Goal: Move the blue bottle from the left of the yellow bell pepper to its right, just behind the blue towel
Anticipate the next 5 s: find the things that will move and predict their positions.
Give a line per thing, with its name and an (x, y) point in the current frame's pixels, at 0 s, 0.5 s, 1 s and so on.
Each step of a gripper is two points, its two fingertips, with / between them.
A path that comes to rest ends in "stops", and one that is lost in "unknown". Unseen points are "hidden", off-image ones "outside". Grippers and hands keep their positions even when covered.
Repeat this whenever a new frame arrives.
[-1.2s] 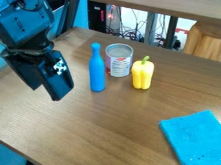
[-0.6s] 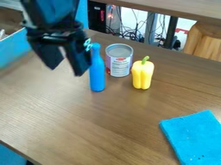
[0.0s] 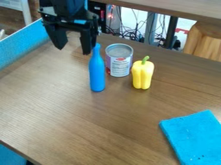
blue bottle: (97, 70) (97, 70) (97, 70) (96, 69) (95, 69) (109, 63) (133, 52) (172, 63) (189, 79) (188, 85) (184, 86)
black robot gripper: (60, 50)/(86, 54) (75, 56)/(100, 61) (83, 56)/(107, 62) (85, 60)/(103, 64) (86, 63)/(100, 66) (101, 57)/(113, 59) (123, 44)/(136, 47) (162, 53)/(175, 57) (180, 71)/(193, 76) (179, 77)/(194, 83) (175, 78)/(193, 87)

